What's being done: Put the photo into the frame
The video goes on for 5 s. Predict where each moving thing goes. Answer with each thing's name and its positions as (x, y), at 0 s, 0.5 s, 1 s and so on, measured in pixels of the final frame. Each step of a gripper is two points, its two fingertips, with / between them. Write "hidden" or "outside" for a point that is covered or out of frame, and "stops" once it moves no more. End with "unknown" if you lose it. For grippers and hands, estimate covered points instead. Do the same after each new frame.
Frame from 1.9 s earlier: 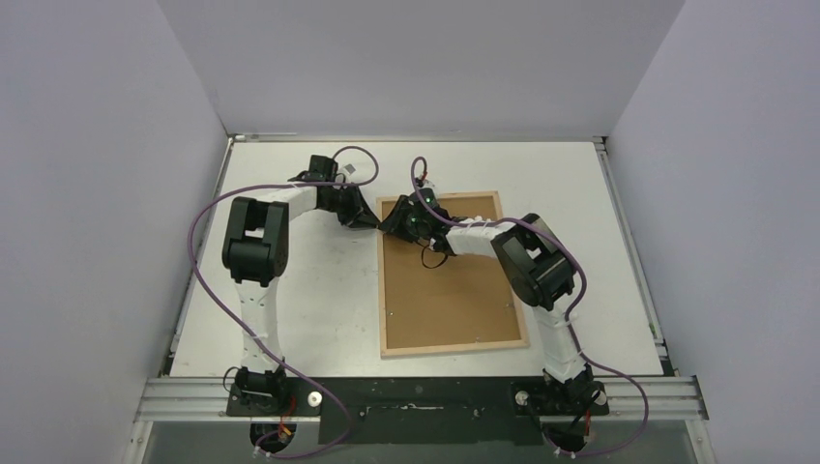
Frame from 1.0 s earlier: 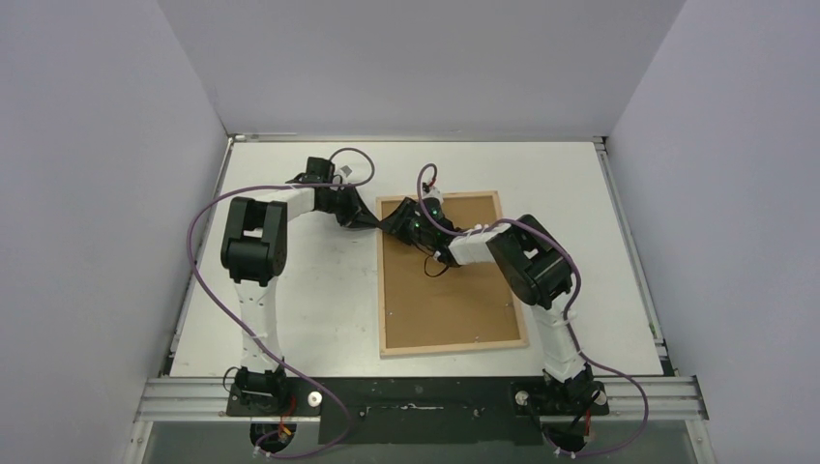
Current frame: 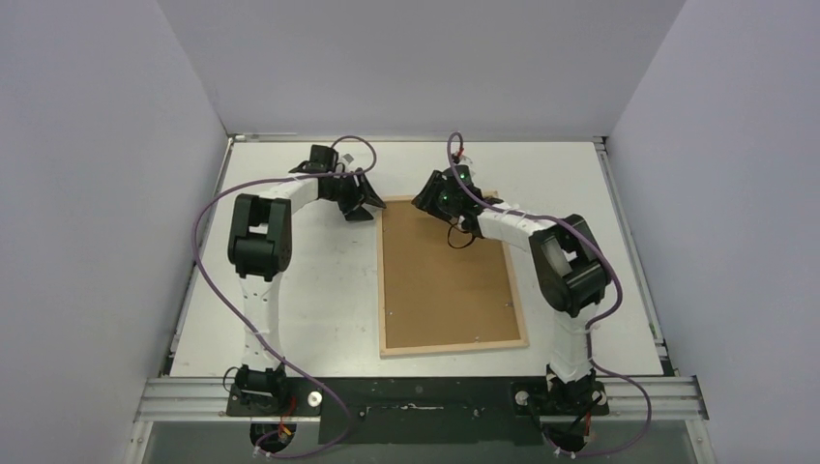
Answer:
robot's left gripper: (373, 217)/(385, 206) (377, 215)/(387, 207) (376, 189)/(392, 180) (387, 197)/(395, 191) stops

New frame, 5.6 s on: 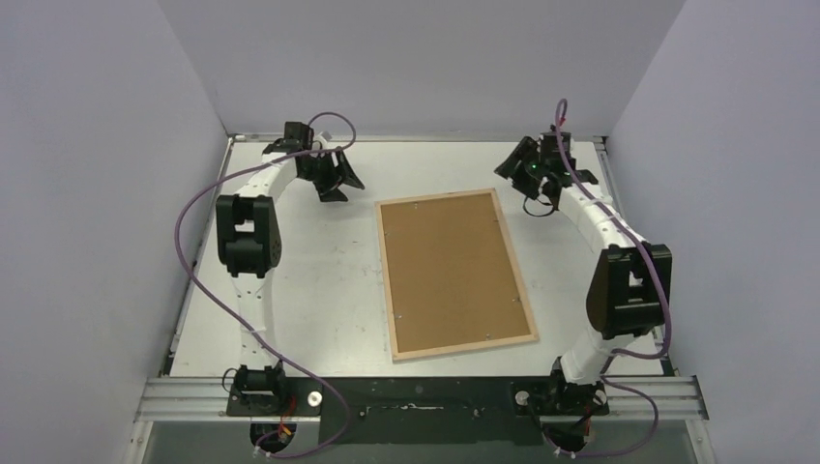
picture frame with photo: (450, 269) (450, 269) (450, 269) (450, 269) (450, 266) (452, 259) (474, 238) (478, 235) (471, 250) stops
robot's left gripper: (349, 198)/(364, 187) (371, 247)/(389, 239) (373, 244)/(390, 236) (374, 241)/(391, 233) (379, 230)/(394, 222) (384, 212)/(400, 202) (398, 172)/(412, 159) (457, 151)/(474, 138) (473, 158)/(492, 148) (383, 214)/(414, 205) (305, 229)/(334, 211)
robot's right gripper: (496, 172)/(512, 185) (510, 252)/(532, 257) (508, 263)/(525, 265) (512, 267)/(520, 267) (512, 269)/(520, 269) (514, 252)/(522, 251) (535, 216)/(543, 215) (534, 208)/(542, 207) (526, 206)/(529, 206) (496, 223)/(514, 223) (406, 256)/(430, 251)

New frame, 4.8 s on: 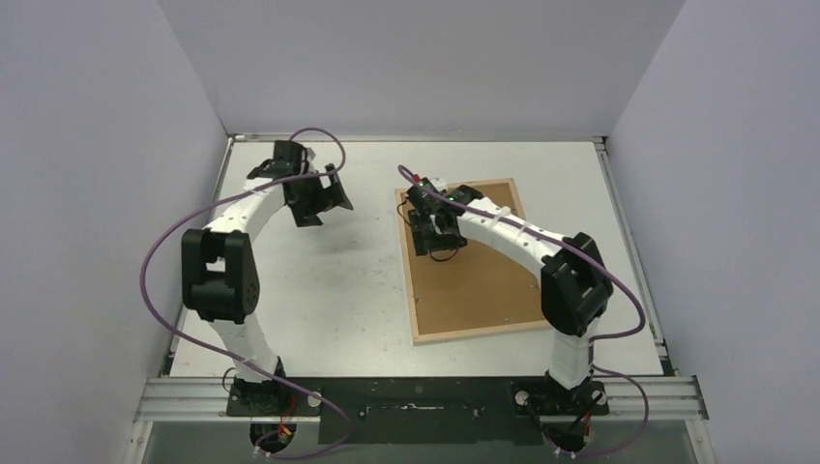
picture frame with photo: (469, 255) (469, 255) (469, 255) (465, 246) (463, 240) (463, 236) (461, 231) (429, 213) (374, 199) (374, 198) (404, 204)
robot's left gripper: (322, 223)/(352, 207) (302, 250)/(329, 230) (319, 269)/(340, 249) (356, 270)/(375, 255) (385, 265)/(399, 250) (403, 248)/(409, 242) (405, 234)/(407, 230) (382, 200)/(386, 196) (330, 177)/(337, 174) (342, 176)/(351, 176) (384, 180)/(394, 183)
robot's right gripper: (426, 252)/(450, 247) (398, 267)/(414, 263) (404, 268)/(410, 267) (396, 247)/(403, 247) (395, 234)/(401, 235) (395, 230)/(401, 232) (395, 211)/(409, 218) (453, 161)/(473, 176) (473, 176)/(495, 189) (424, 164)/(445, 179) (420, 139)/(438, 159)

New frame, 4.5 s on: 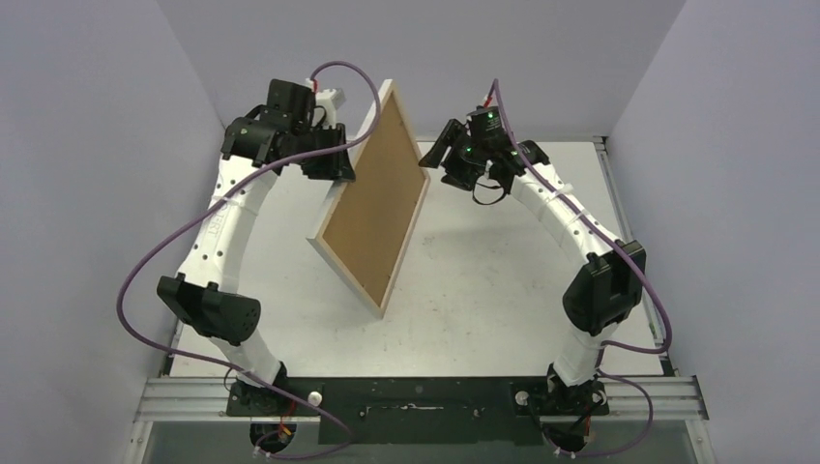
picture frame with photo: (375, 199) (404, 204) (405, 204) (412, 205) (420, 205) (430, 204) (417, 217) (409, 229) (410, 237) (398, 241) (392, 237)
robot's left gripper: (346, 177)/(354, 177) (384, 180)/(394, 182) (395, 184)/(404, 188) (413, 190)/(422, 196) (421, 195)/(430, 201) (413, 184)/(451, 205) (360, 148)/(397, 149) (316, 220)/(346, 205) (321, 247)/(349, 232) (291, 264)/(321, 240) (308, 305)/(338, 280)
robot's right gripper: (423, 163)/(443, 178) (422, 138)/(440, 158) (438, 108)/(458, 129) (434, 149)/(457, 168) (443, 160)/(453, 169) (461, 163)/(468, 171) (466, 187)/(471, 192) (463, 213)/(469, 218) (463, 230)/(470, 235) (451, 236)/(458, 242) (442, 233)/(449, 240)

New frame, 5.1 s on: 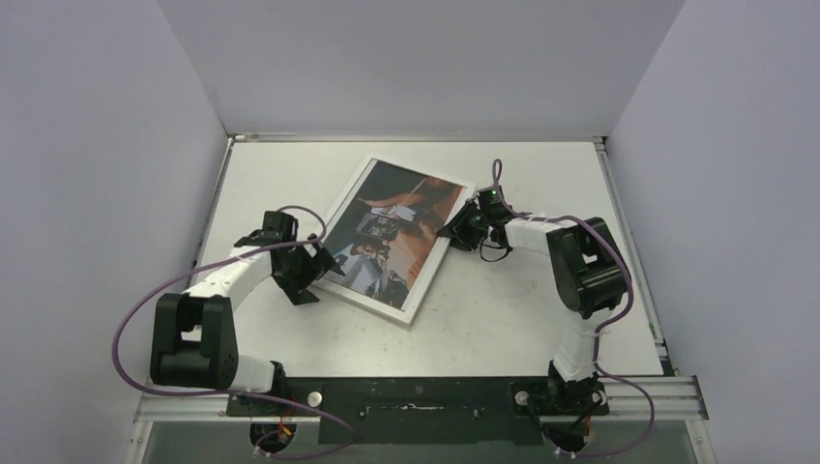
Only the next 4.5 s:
picture frame with photo: (392, 236) (397, 224) (395, 219) (395, 218) (395, 218) (393, 219) (391, 229) stops
robot's left gripper: (318, 298)/(343, 273) (321, 264)/(340, 245) (311, 246)/(331, 229) (309, 248)/(330, 229) (305, 250)/(328, 229) (309, 262)/(332, 240) (312, 252)/(334, 233) (291, 243)/(320, 225) (251, 230)/(290, 209) (226, 265)/(269, 244)
robot's right gripper: (441, 233)/(448, 241) (442, 240)/(448, 247) (417, 237)/(434, 254) (460, 226)/(485, 244) (470, 184)/(496, 197) (459, 194)/(485, 204) (463, 219)/(487, 229) (503, 216)/(534, 229) (556, 197)/(599, 218) (610, 227)/(656, 258)

